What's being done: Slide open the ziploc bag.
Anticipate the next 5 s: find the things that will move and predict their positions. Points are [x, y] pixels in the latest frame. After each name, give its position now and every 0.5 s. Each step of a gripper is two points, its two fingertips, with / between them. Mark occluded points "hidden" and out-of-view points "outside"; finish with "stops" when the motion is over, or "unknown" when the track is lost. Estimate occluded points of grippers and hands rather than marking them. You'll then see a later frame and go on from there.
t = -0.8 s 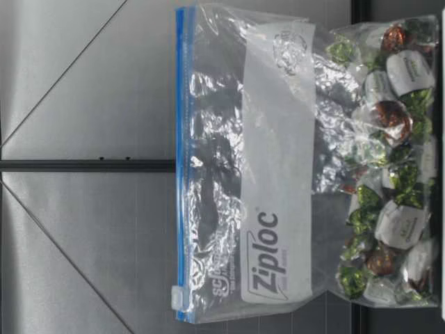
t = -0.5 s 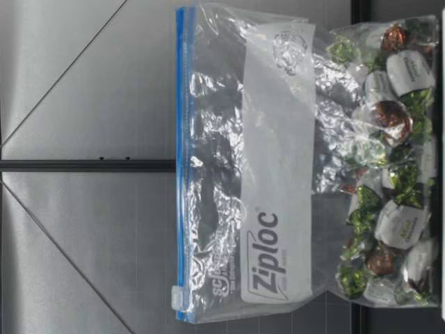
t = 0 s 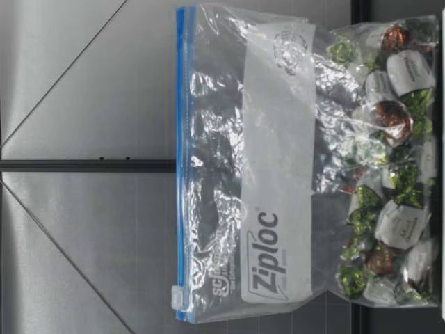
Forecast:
robot's right gripper: outside outside [50, 258]/[90, 236] [116, 300]/[145, 272] [158, 326]/[181, 294] [178, 309]/[186, 297] [181, 250]/[185, 247] [195, 120]/[199, 123] [198, 21]/[202, 28] [192, 9]/[196, 16] outside/[204, 21]

